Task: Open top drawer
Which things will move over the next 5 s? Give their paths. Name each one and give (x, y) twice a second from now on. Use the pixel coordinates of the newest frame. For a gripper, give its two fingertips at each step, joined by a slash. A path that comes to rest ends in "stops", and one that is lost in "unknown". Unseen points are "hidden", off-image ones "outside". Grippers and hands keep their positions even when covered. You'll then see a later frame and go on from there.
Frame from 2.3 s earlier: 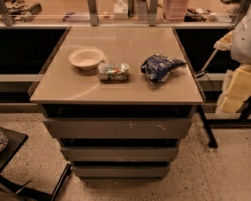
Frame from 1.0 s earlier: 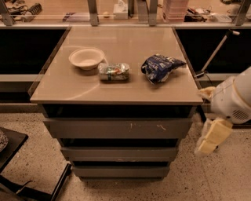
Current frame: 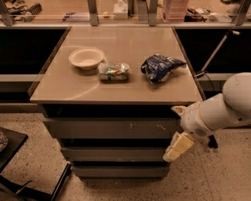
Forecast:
white robot gripper with yellow fingers: (173, 108)/(166, 159) (173, 108)/(165, 159) (170, 113)/(160, 162) (168, 118)/(155, 166) (170, 111)/(158, 160) (168, 108)/(157, 152) (168, 107)/(153, 155) (158, 118)/(144, 167) (155, 121)/(143, 169) (163, 114)/(145, 159) (165, 111)/(145, 156)

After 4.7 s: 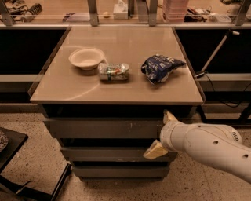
white robot gripper with yellow fingers: (166, 111)/(146, 156) (163, 112)/(144, 157) (158, 114)/(141, 160) (158, 113)/(142, 160) (158, 113)/(143, 153) (158, 114)/(144, 143) (158, 114)/(147, 136) (158, 115)/(147, 136) (157, 116)/(147, 135) (156, 119)/(148, 134) (155, 121)/(148, 135)

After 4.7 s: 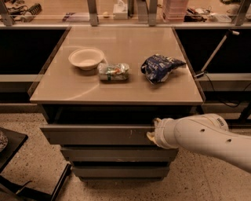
gray top drawer: (118, 128) (118, 129) (118, 129) (118, 129) (118, 130) (118, 130) (118, 131) (118, 133) (118, 133) (118, 134) (118, 135)
white robot gripper with yellow fingers: (156, 120)/(148, 134) (155, 121)/(148, 136) (154, 122)/(147, 137) (154, 123)/(147, 137) (153, 124)/(147, 137) (153, 126)/(148, 139) (152, 128)/(148, 141) (152, 132)/(148, 146) (152, 133)/(148, 147) (152, 135)/(149, 149) (153, 139)/(149, 152)

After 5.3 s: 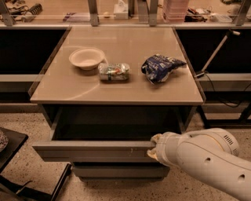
gray top drawer: (118, 135) (117, 137) (117, 139) (117, 140) (117, 141) (117, 143) (117, 143) (117, 144) (116, 146) (116, 147) (116, 149)
white robot gripper with yellow fingers: (152, 139)/(149, 152) (153, 142)/(149, 155) (153, 146)/(149, 161) (154, 147)/(150, 161) (155, 150)/(150, 165) (155, 153)/(150, 168) (155, 154)/(150, 168) (155, 155)/(150, 170) (155, 159)/(151, 174) (155, 161)/(151, 177) (155, 164)/(151, 180)

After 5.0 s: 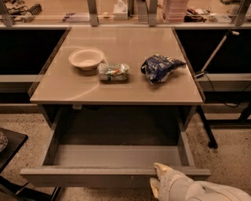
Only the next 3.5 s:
white robot gripper with yellow fingers: (155, 164)/(151, 180) (155, 166)/(151, 181) (155, 168)/(151, 183) (155, 168)/(151, 184) (155, 169)/(151, 184) (155, 169)/(151, 184) (155, 169)/(151, 184) (157, 162)/(150, 196)

